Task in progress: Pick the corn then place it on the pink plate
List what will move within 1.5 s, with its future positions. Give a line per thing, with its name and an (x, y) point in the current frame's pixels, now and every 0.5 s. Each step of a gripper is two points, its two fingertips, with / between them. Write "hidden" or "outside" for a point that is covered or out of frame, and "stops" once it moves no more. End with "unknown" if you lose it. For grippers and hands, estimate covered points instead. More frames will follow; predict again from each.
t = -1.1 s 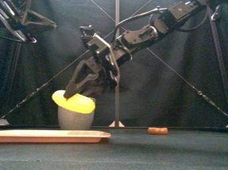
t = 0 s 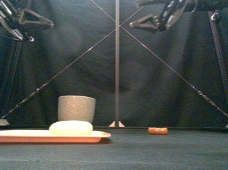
right gripper: (130, 24)/(131, 26) (169, 7)/(170, 9) (179, 10)/(179, 12) (181, 13)/(181, 15)

